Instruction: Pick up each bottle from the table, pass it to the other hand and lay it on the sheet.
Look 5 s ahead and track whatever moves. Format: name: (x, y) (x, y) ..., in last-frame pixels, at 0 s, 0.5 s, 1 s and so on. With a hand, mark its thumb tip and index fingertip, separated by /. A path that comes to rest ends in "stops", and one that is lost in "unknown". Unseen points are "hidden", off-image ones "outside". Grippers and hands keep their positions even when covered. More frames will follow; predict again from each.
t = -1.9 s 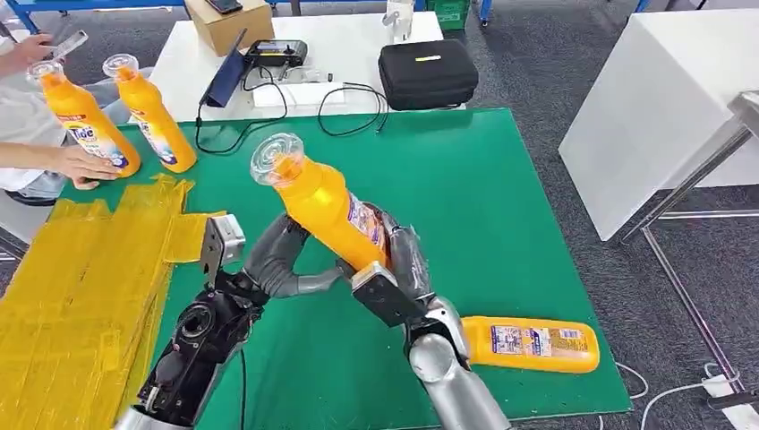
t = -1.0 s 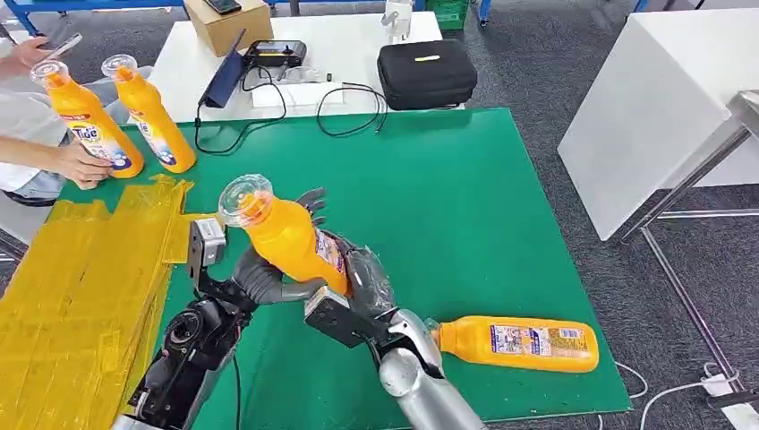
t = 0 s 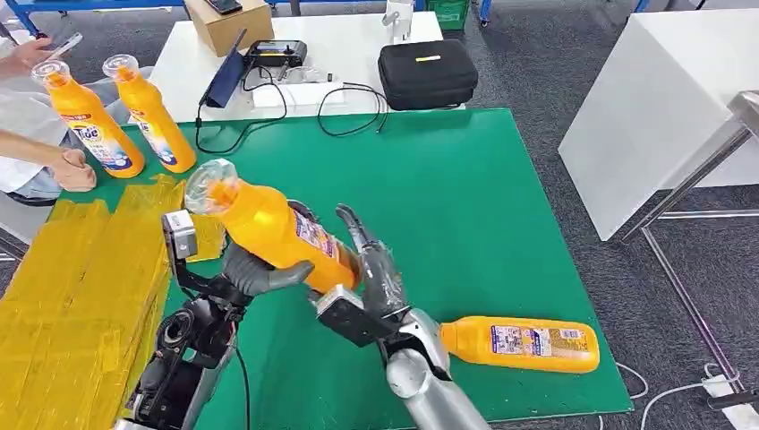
orange detergent bottle: (277, 232) (209, 183) (171, 192) (146, 216) (142, 247) (143, 262) (159, 268) (173, 272) stops
left robot hand: (312, 265)/(304, 207) (248, 208)/(197, 170) (199, 209)/(184, 165) (173, 227)/(164, 187) (168, 254)/(161, 221) (169, 268)/(167, 230) (182, 280)/(182, 229) (192, 277)/(194, 226) (203, 247)/(205, 202) (188, 210)/(180, 148) (171, 213)/(148, 125)
right robot hand: (312, 295)/(340, 207) (447, 245)/(535, 182) (482, 240)/(584, 182) (488, 238)/(590, 181) (481, 235)/(580, 178) (467, 228)/(559, 167) (461, 227)/(547, 165) (460, 232)/(545, 170) (459, 240)/(543, 177) (462, 246)/(545, 181) (439, 273)/(494, 198)

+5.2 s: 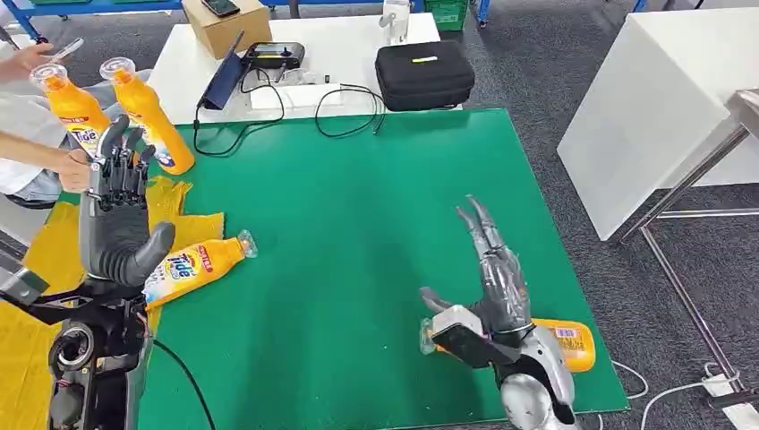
orange detergent bottle: (176, 273) (176, 273) (176, 273) (176, 273) (176, 273) (172, 277) (170, 279) (169, 278) (168, 278) (168, 277) (135, 253)
orange detergent bottle: (516, 343) (516, 343) (516, 343) (515, 343) (514, 343) (502, 321) (493, 306) (491, 238) (466, 186) (441, 182) (386, 191)
left robot hand: (168, 225)/(140, 127) (192, 224)/(152, 159) (187, 222)/(146, 165) (196, 225)/(157, 169) (200, 226)/(163, 172) (209, 227)/(173, 173) (213, 228)/(177, 176) (286, 247)/(257, 174) (357, 267)/(340, 175) (362, 265)/(348, 173) (354, 258)/(341, 169)
right robot hand: (423, 290)/(459, 209) (469, 388)/(463, 306) (519, 398)/(526, 318) (528, 377)/(549, 305) (522, 366)/(541, 303) (506, 347)/(529, 289) (503, 335)/(522, 290) (487, 287)/(523, 244) (452, 247)/(500, 207) (431, 244)/(477, 201) (388, 255)/(424, 204)
person's right hand: (85, 156)/(96, 176) (86, 155)/(97, 175) (85, 156)/(96, 176) (85, 156)/(96, 176) (85, 156)/(97, 176) (82, 159)/(94, 179) (83, 163)/(95, 183) (78, 169)/(90, 186) (91, 208)/(104, 223) (108, 241)/(114, 266) (112, 242)/(109, 273)
person's left hand: (53, 45)/(60, 56) (53, 44)/(61, 56) (52, 45)/(60, 56) (52, 45)/(60, 56) (52, 46)/(60, 57) (47, 53)/(56, 63) (50, 61)/(57, 69) (45, 61)/(57, 68) stops

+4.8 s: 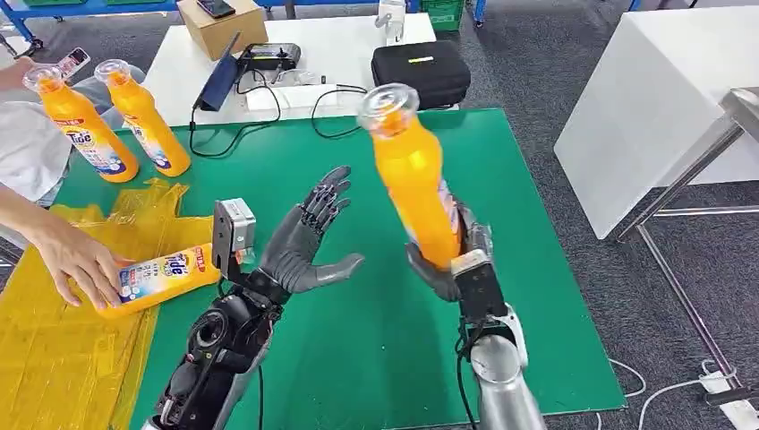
orange detergent bottle: (168, 276) (84, 220) (23, 170) (58, 139) (92, 108) (127, 85) (150, 90) stops
orange detergent bottle: (414, 182) (343, 205) (277, 218) (225, 193) (174, 168) (135, 159) (141, 218) (142, 253) stops
smartphone: (68, 65) (63, 61) (59, 56) (57, 53) stops
left robot hand: (362, 258)/(349, 169) (341, 258)/(330, 169) (314, 254)/(302, 166) (261, 228)/(237, 148) (208, 201)/(172, 129) (167, 188)/(129, 126) (167, 229)/(157, 185) (165, 262)/(157, 224) (176, 259)/(162, 211) (199, 234)/(170, 173) (223, 209)/(179, 134)
right robot hand: (412, 246)/(452, 198) (352, 268)/(381, 214) (312, 281)/(334, 222) (346, 263)/(381, 201) (380, 245)/(428, 181) (412, 230)/(472, 163) (429, 228)/(493, 158) (428, 226)/(491, 157) (429, 229)/(491, 160) (437, 239)/(501, 172) (445, 249)/(512, 185)
person's right hand: (134, 263)/(122, 293) (79, 212)/(90, 241) (41, 168)/(69, 195) (66, 149)/(89, 170) (92, 130)/(110, 146) (115, 113)/(129, 126) (120, 111)/(134, 129) (110, 116)/(124, 135) (101, 127)/(116, 144) stops
person's left hand: (42, 64)/(59, 74) (44, 60)/(57, 70) (46, 57)/(56, 66) (45, 54)/(56, 64) (44, 52)/(57, 62) (42, 50)/(57, 60) stops

